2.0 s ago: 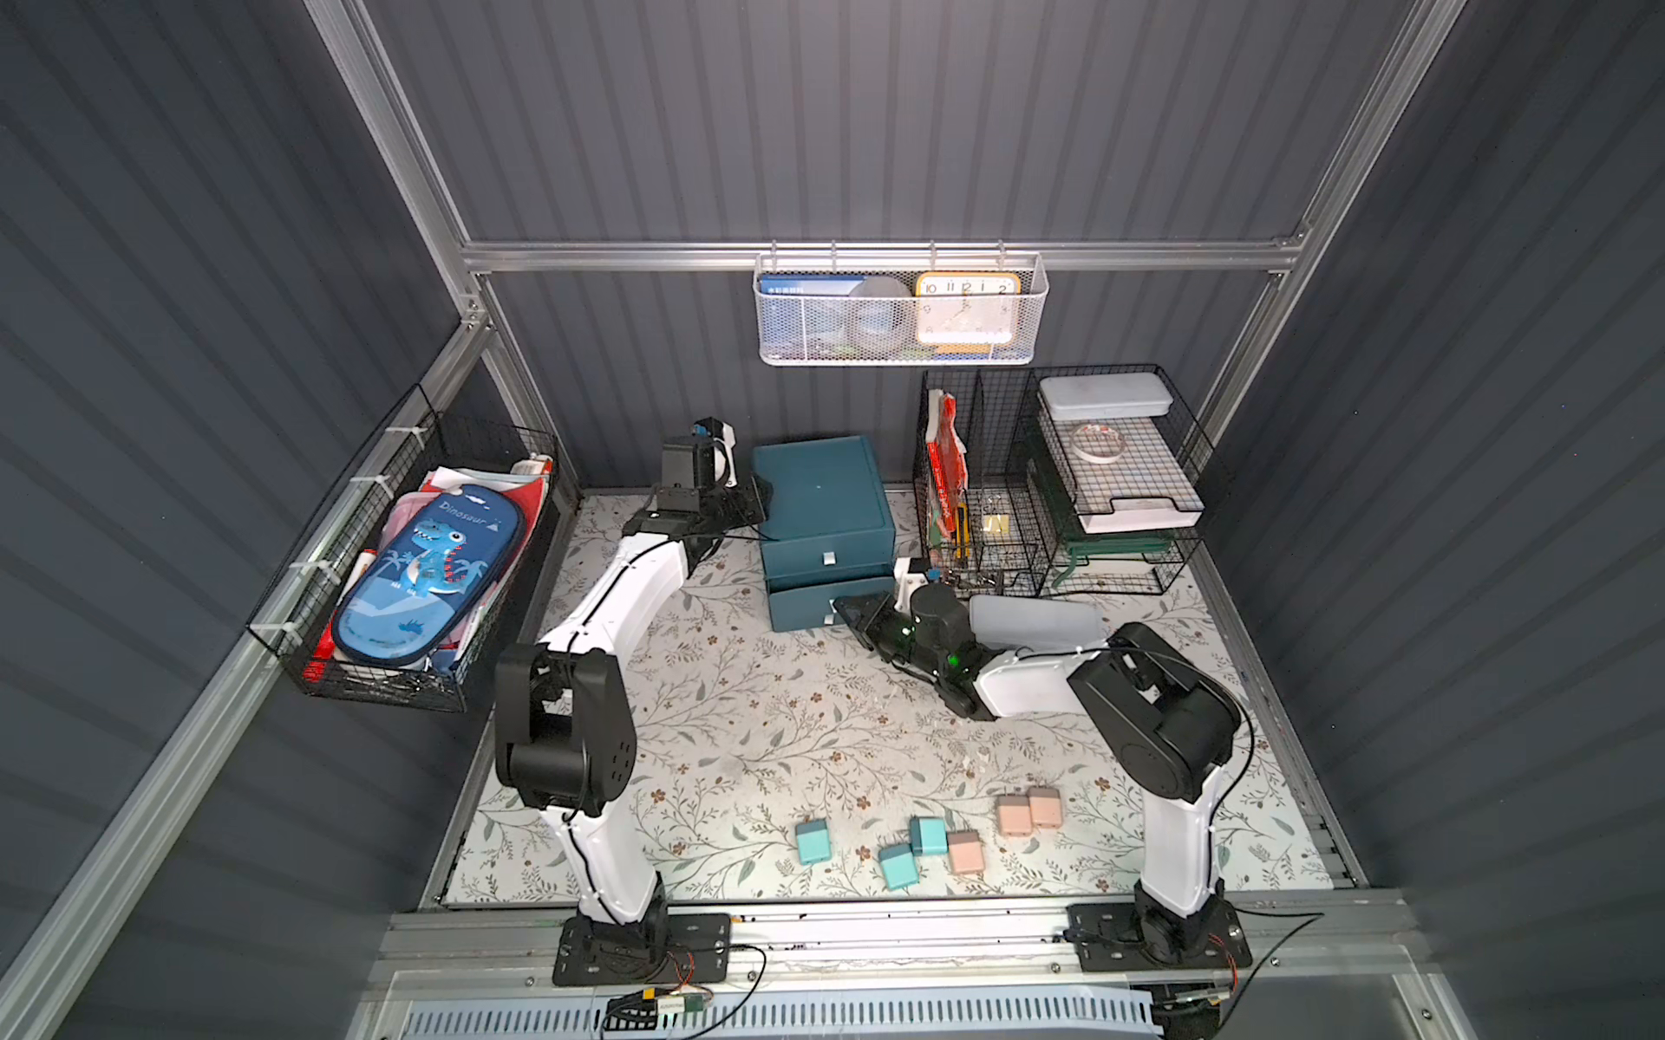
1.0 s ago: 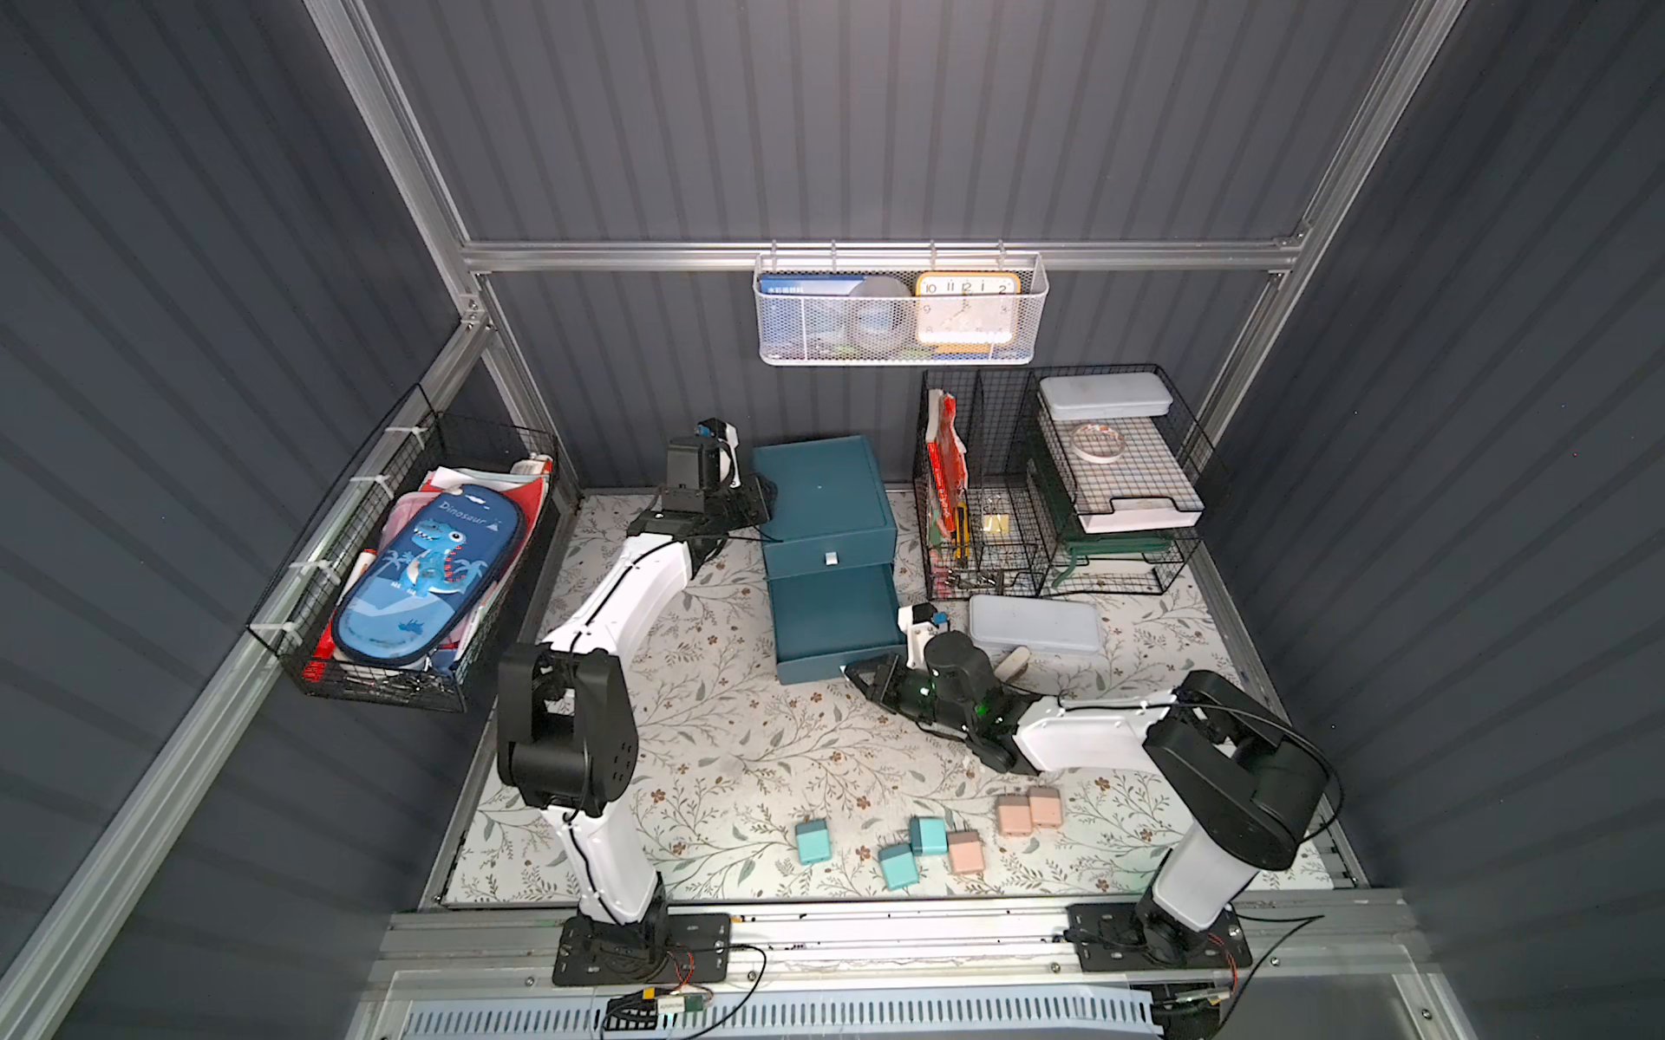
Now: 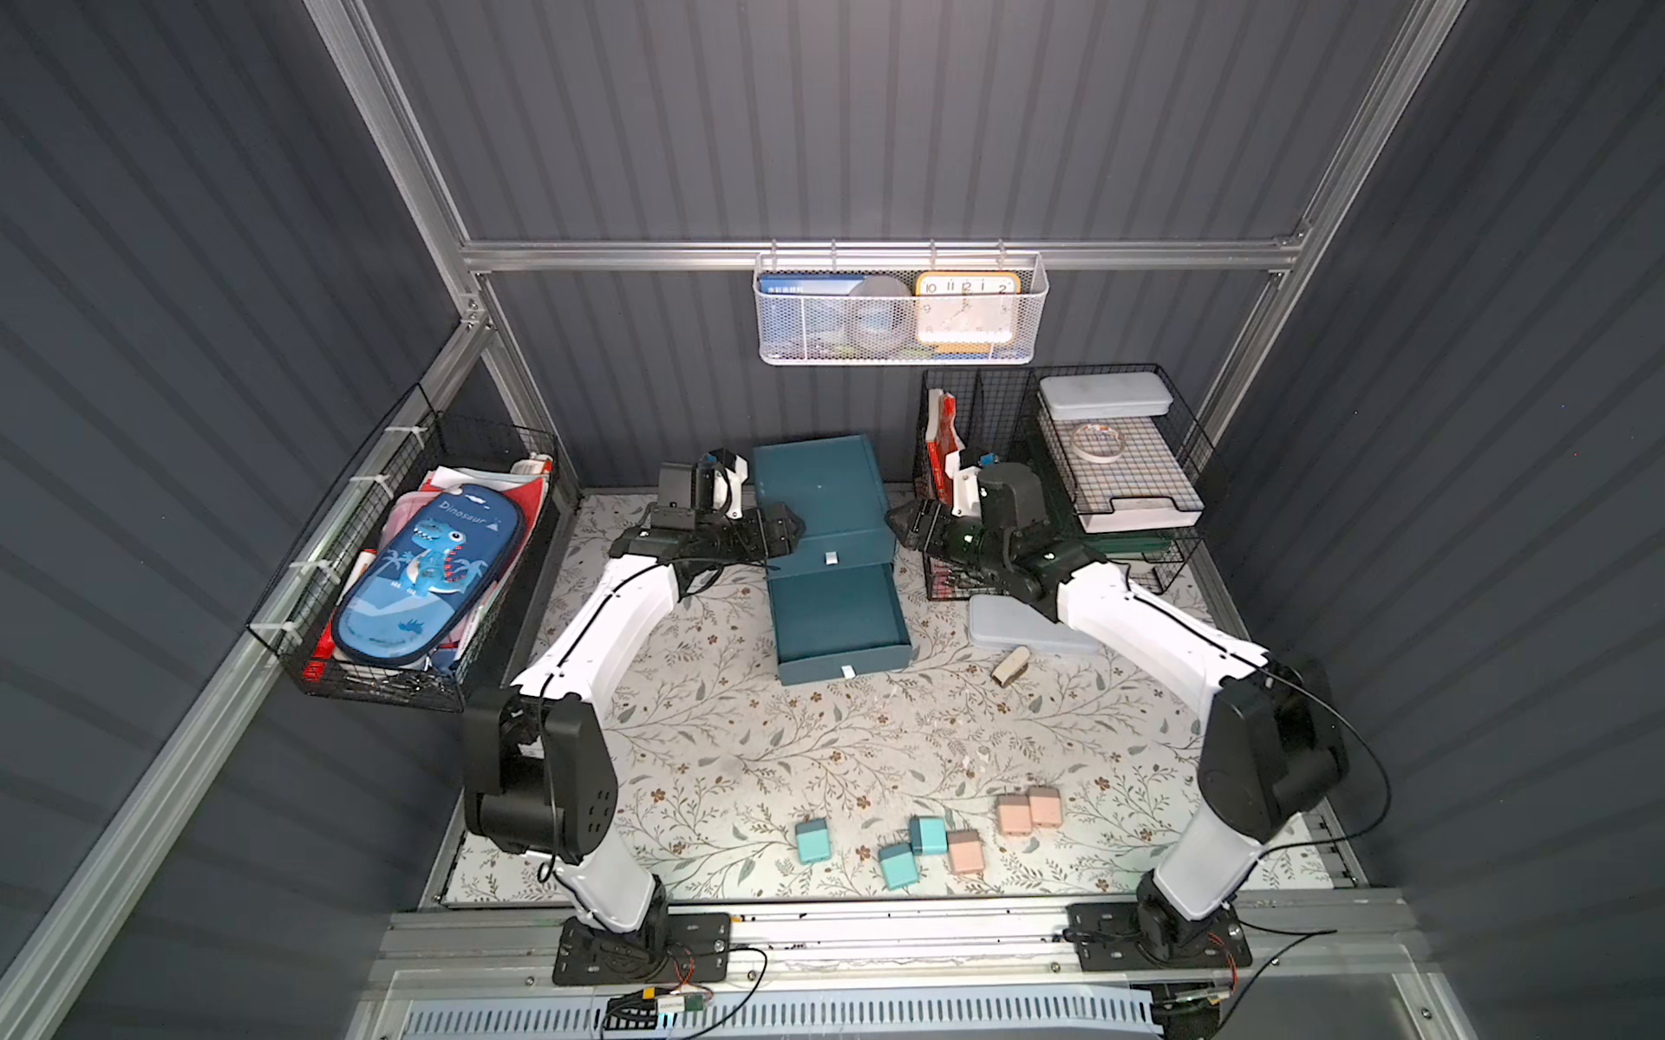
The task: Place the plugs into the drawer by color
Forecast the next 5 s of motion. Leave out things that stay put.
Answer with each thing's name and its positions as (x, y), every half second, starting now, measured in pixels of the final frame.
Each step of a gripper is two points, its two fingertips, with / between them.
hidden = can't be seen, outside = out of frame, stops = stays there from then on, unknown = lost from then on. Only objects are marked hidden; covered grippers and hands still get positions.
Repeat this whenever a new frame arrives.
right gripper: (887, 528)/(892, 512) (861, 507)/(866, 494) (872, 495)/(875, 478) (880, 597)/(885, 576) (843, 790)/(861, 772) (824, 868)/(851, 873) (813, 864)/(846, 880) (806, 841)/(838, 861) (799, 835)/(830, 853) (801, 832)/(832, 850) (853, 679)/(879, 702)

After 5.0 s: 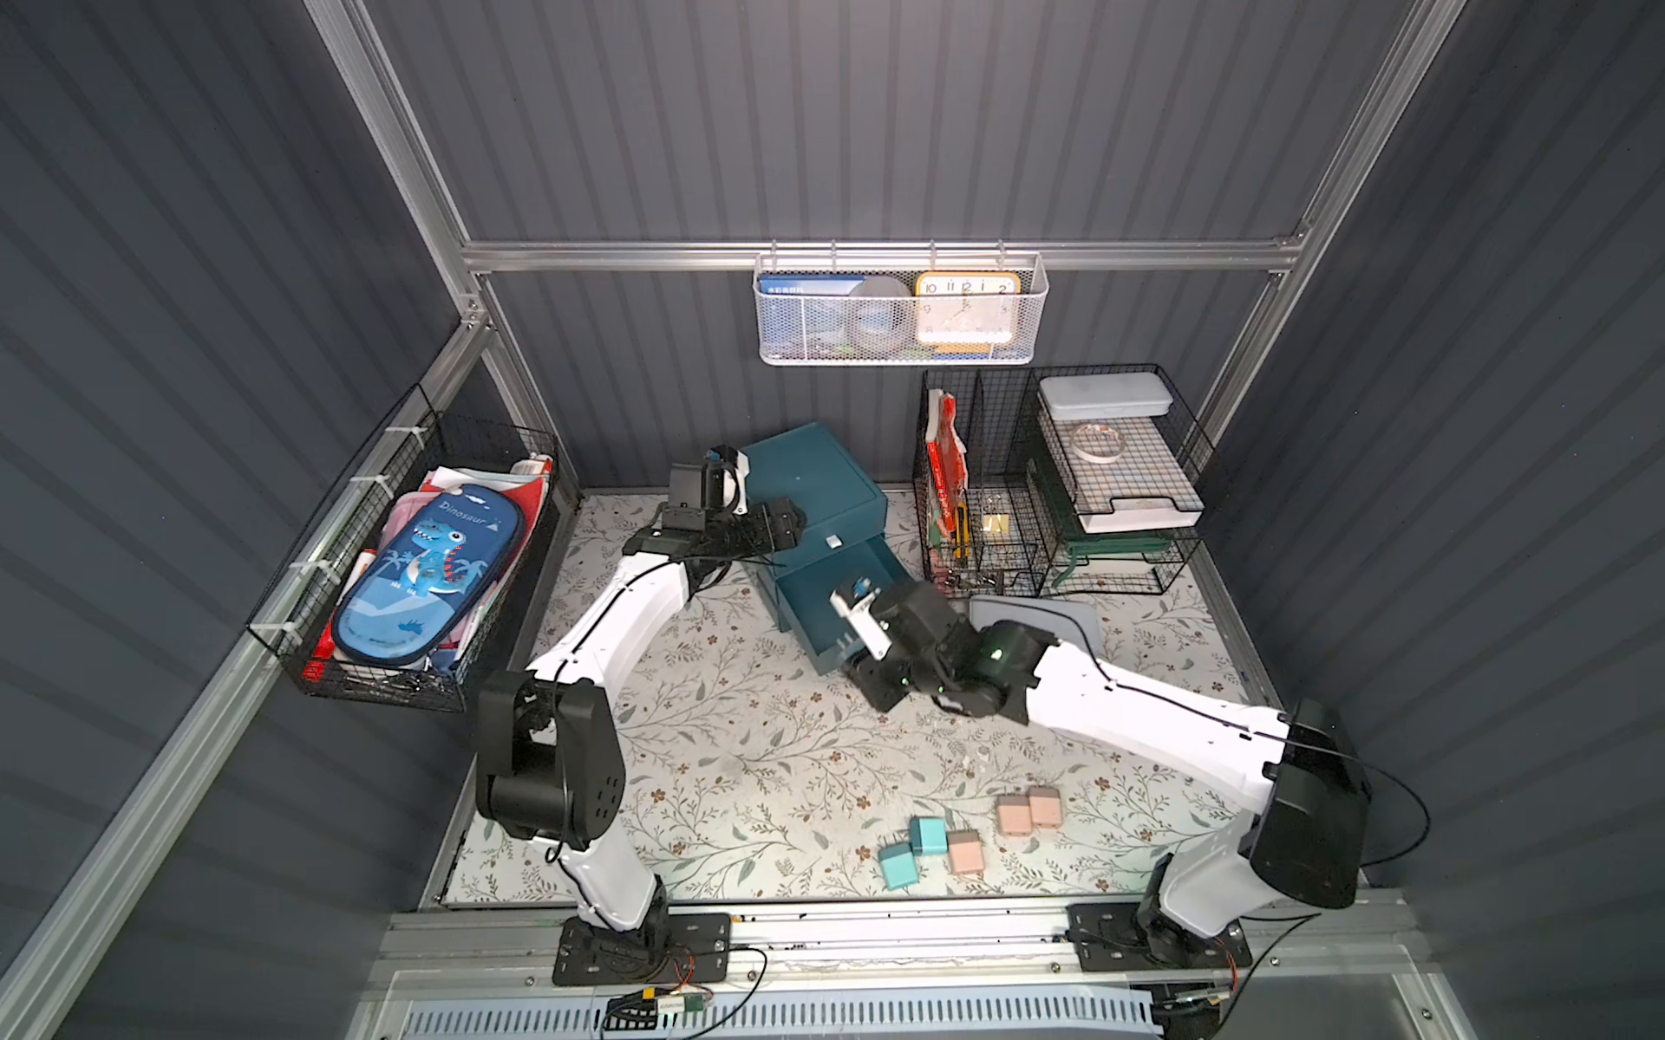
right gripper: (853, 679)/(879, 702) (877, 580)/(895, 606) (870, 586)/(888, 612) (864, 588)/(884, 614) (892, 619)/(914, 645) (924, 775)/(957, 803) (922, 836)/(955, 863) (910, 857)/(944, 881) (908, 824)/(939, 848) (908, 822)/(939, 843) (913, 790)/(939, 816)

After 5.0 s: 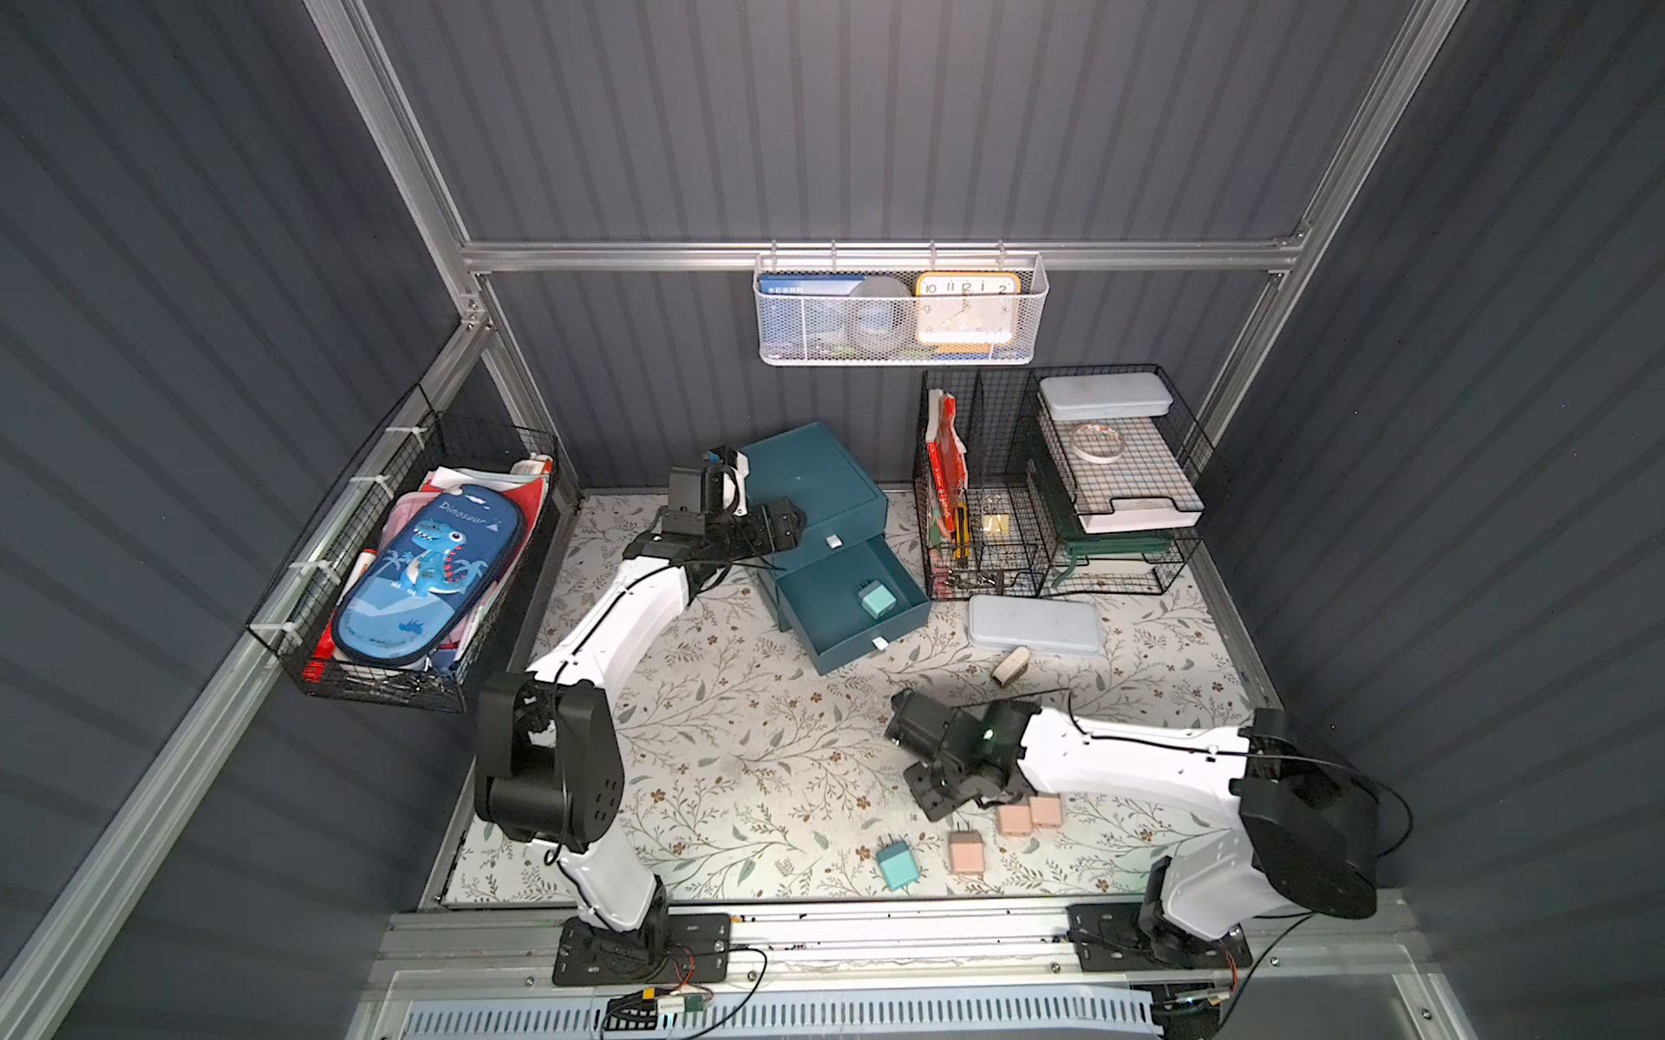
right gripper: (913, 788)/(939, 814) (873, 679)/(894, 705) (835, 608)/(853, 634) (839, 608)/(859, 632) (842, 608)/(865, 636) (860, 668)/(883, 695) (878, 826)/(906, 857) (872, 860)/(899, 890) (872, 869)/(897, 899) (880, 852)/(903, 880) (879, 812)/(899, 840)

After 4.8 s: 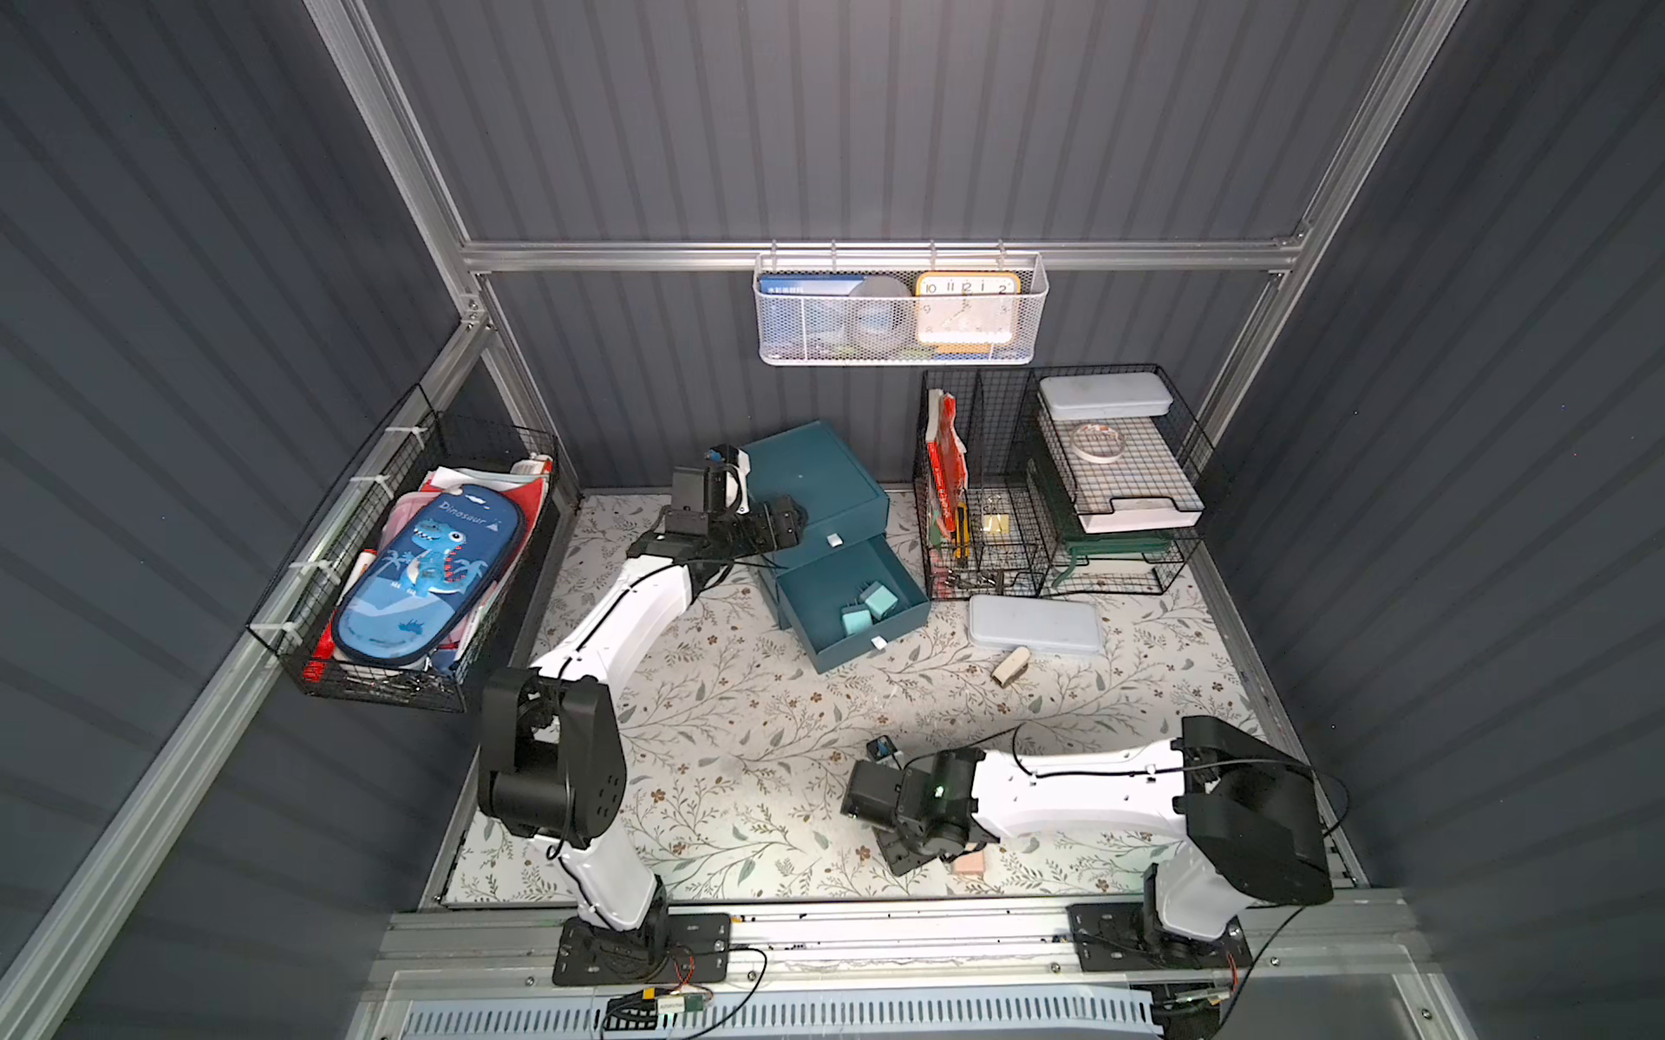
right gripper: (882, 842)/(903, 871) (876, 767)/(894, 795) (865, 679)/(884, 708) (814, 616)/(835, 642) (809, 616)/(830, 642) (807, 614)/(828, 642) (809, 616)/(830, 645) (834, 618)/(852, 648) (864, 631)/(878, 662) (880, 660)/(892, 690) (859, 639)/(870, 668)

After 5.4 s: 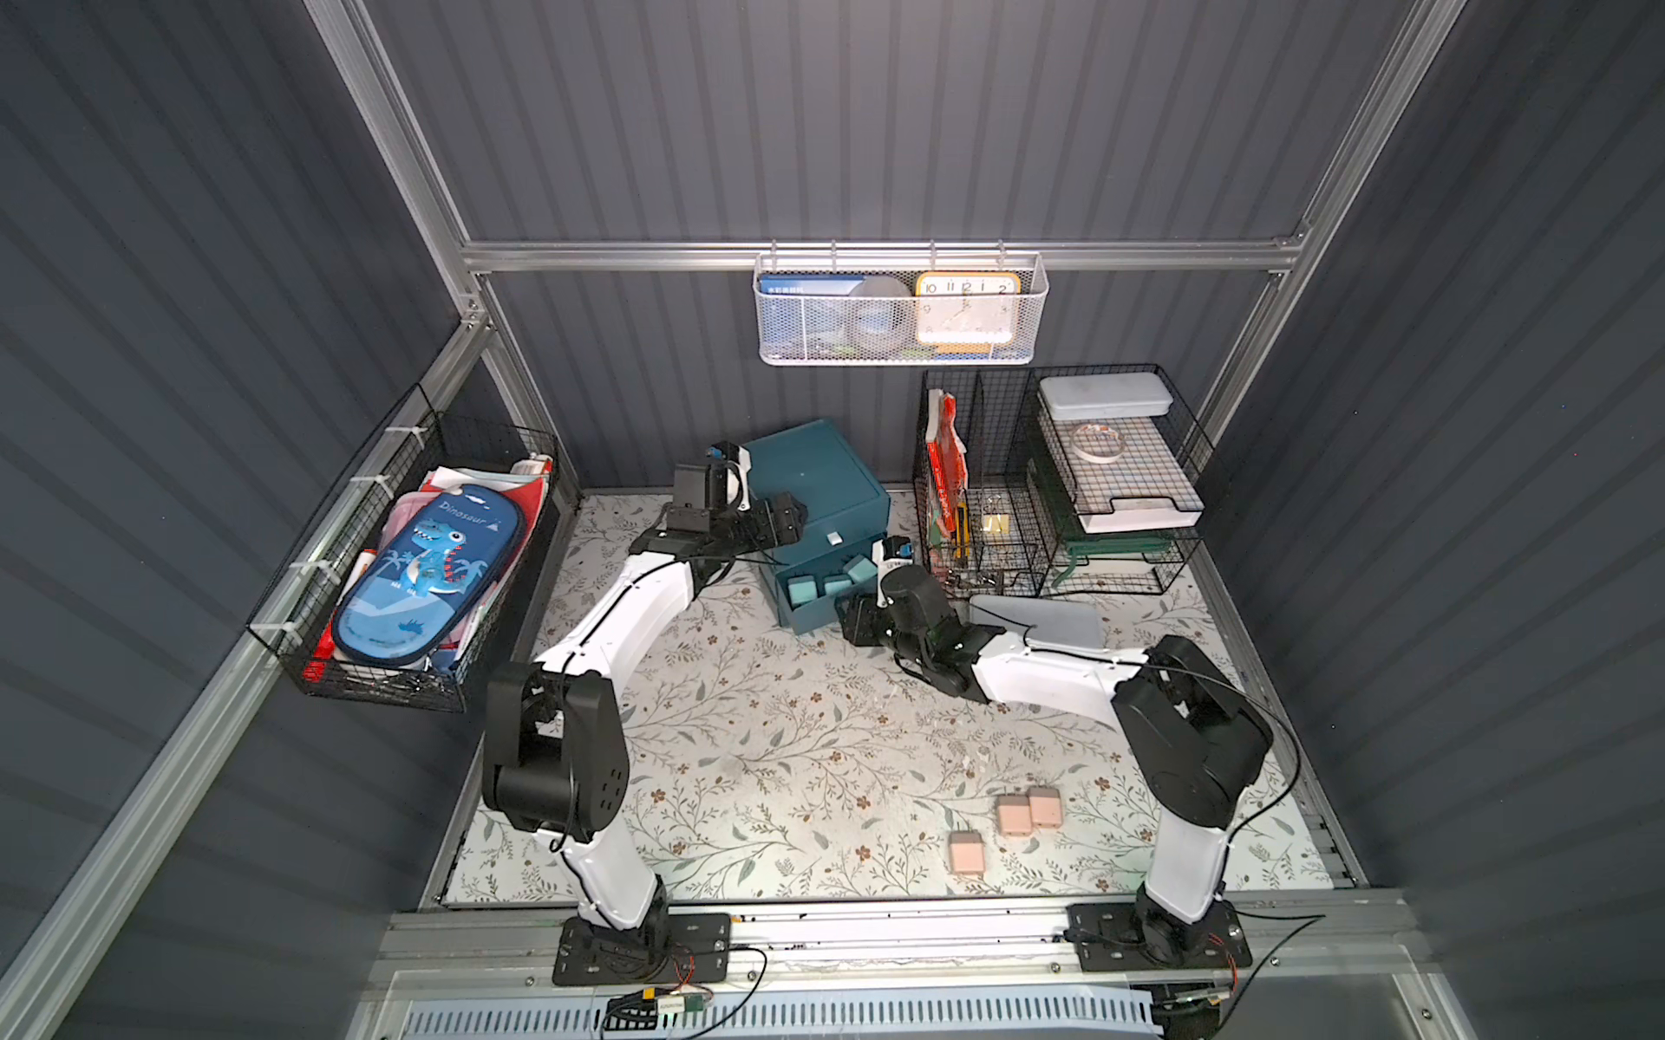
teal drawer: hidden (822, 582) (822, 582) (822, 582) (822, 582) (822, 582) (822, 582) (825, 586) (837, 608) (844, 622) (847, 626)
right gripper: (838, 608)/(851, 637) (822, 585)/(832, 612) (829, 582)/(840, 607) (841, 595)/(852, 610) (834, 595)/(843, 608) (830, 594)/(837, 606) (830, 598)/(835, 606) (832, 602)/(838, 610) (850, 635)/(855, 643) (862, 657)/(867, 665) (865, 660)/(872, 676)

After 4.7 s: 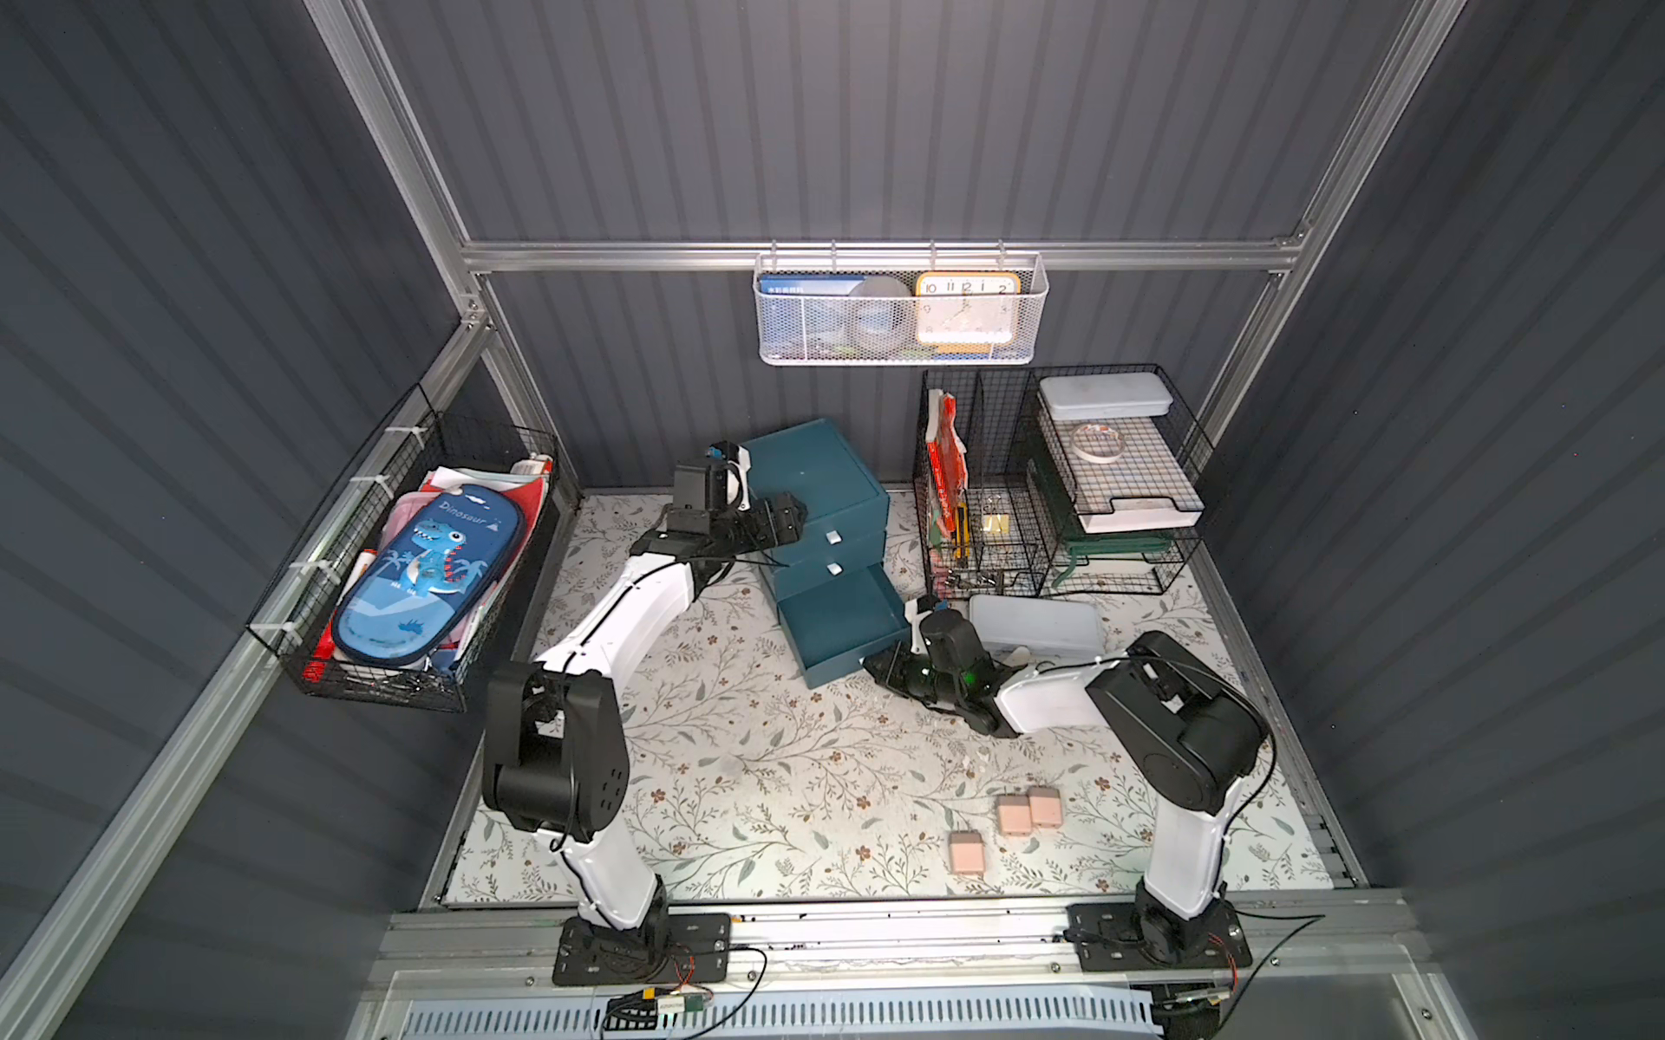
right gripper: (864, 660)/(869, 668) (866, 660)/(874, 681) (947, 811)/(978, 827) (990, 830)/(1025, 840) (1001, 833)/(1039, 840) (992, 826)/(1031, 833) (984, 816)/(1021, 820) (964, 779)/(999, 780) (909, 671)/(941, 666) (866, 624)/(898, 616) (864, 629)/(895, 618)

